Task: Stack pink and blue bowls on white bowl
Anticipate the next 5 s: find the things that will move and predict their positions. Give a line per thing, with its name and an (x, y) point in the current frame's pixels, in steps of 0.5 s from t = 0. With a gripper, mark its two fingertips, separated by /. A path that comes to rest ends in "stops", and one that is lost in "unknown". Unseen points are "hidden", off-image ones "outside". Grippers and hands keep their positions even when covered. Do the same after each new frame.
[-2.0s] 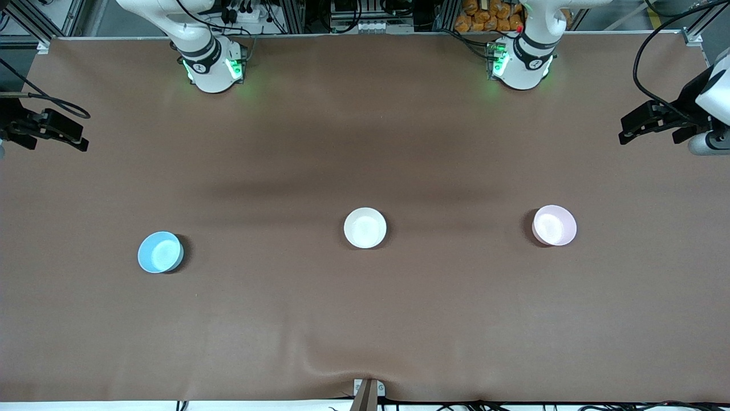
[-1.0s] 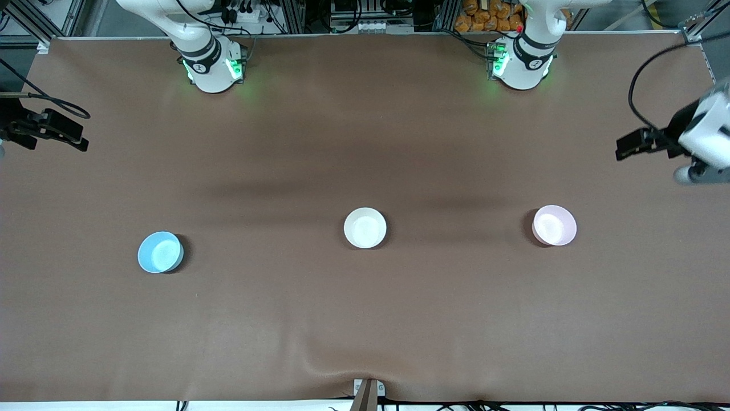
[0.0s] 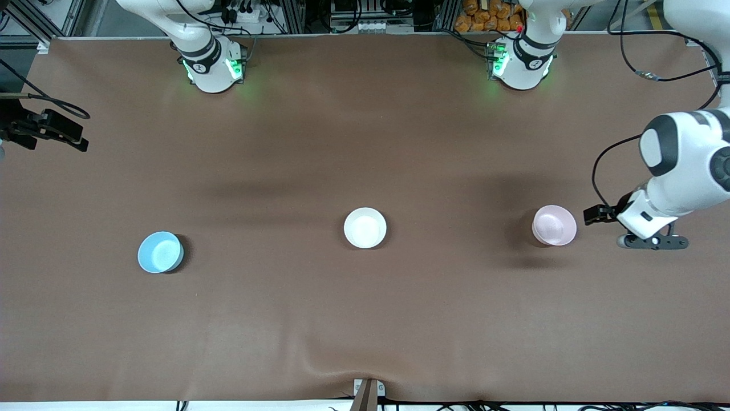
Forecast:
pink bowl: (554, 226) (554, 226) (554, 226) (554, 226) (551, 227) (540, 230) (507, 235) (442, 229) (387, 223) (364, 225) (363, 227)
robot's left gripper: (589, 223)/(624, 223) (573, 226)/(604, 227) (566, 228)/(589, 229) (570, 228)/(582, 228) (570, 228)/(578, 228) (567, 231)/(567, 231) (530, 237)/(531, 237) (461, 225)/(461, 225) (402, 215)/(403, 215) (383, 217)/(383, 217) (380, 218)/(381, 217)
robot's right gripper: (37, 145)/(85, 147) (37, 145)/(85, 147) (37, 145)/(84, 147) (34, 144)/(81, 147) (33, 153)/(78, 157) (44, 172)/(85, 178) (49, 195)/(91, 200) (69, 221)/(111, 224) (69, 223)/(109, 227) (89, 239)/(124, 243) (112, 247)/(142, 253)

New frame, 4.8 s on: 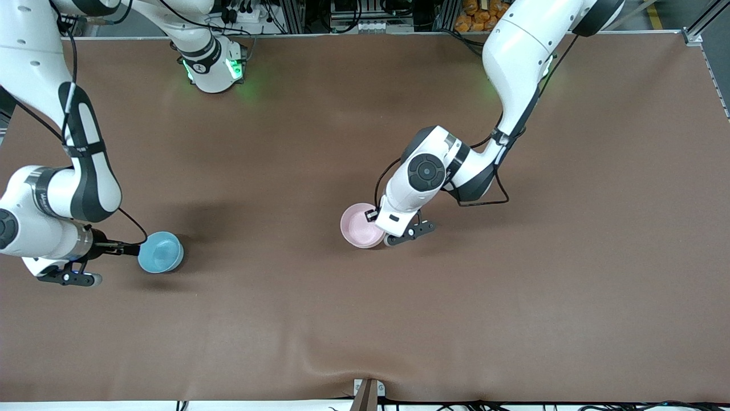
blue bowl: (161, 252) (161, 252) (161, 252) (161, 252) (166, 258) (190, 256) (260, 243) (316, 235) (344, 231) (362, 228) (364, 229)
robot's left gripper: (380, 217)/(381, 217) (382, 221)/(382, 221) (382, 222)/(382, 222) (377, 225)/(387, 222) (370, 228)/(397, 218) (400, 229)/(433, 220) (458, 236)/(495, 230) (505, 230)/(544, 229) (541, 196)/(584, 196) (594, 153)/(642, 152) (603, 132)/(652, 130)
robot's right gripper: (104, 247)/(136, 251) (125, 246)/(151, 253) (137, 245)/(151, 248) (144, 249)/(144, 249) (148, 254)/(148, 254) (176, 250)/(177, 250) (234, 235)/(234, 236) (307, 219)/(308, 220) (332, 224)/(332, 225) (351, 210)/(352, 210) (350, 217)/(350, 217)

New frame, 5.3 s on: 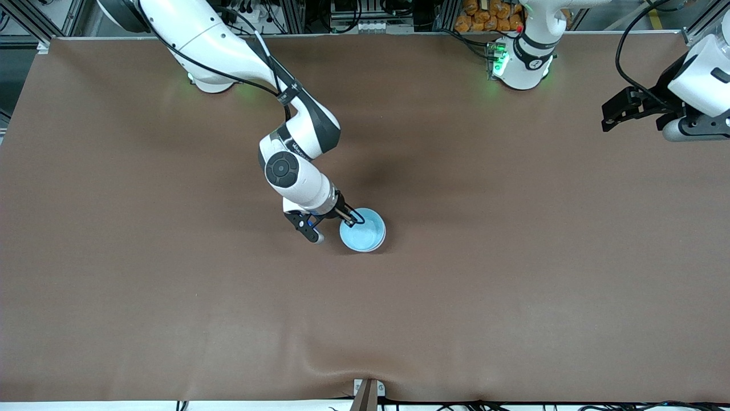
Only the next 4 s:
robot's left gripper: (605, 128)/(655, 126) (606, 129)/(656, 127) (631, 130)/(680, 128) stops
robot's right gripper: (349, 217)/(349, 218) (344, 214)/(353, 222) (320, 215)/(341, 235) (234, 217)/(261, 233) (182, 205)/(214, 214) (123, 188)/(160, 192) (69, 158)/(111, 157) (43, 135)/(90, 133) (50, 130)/(97, 128)

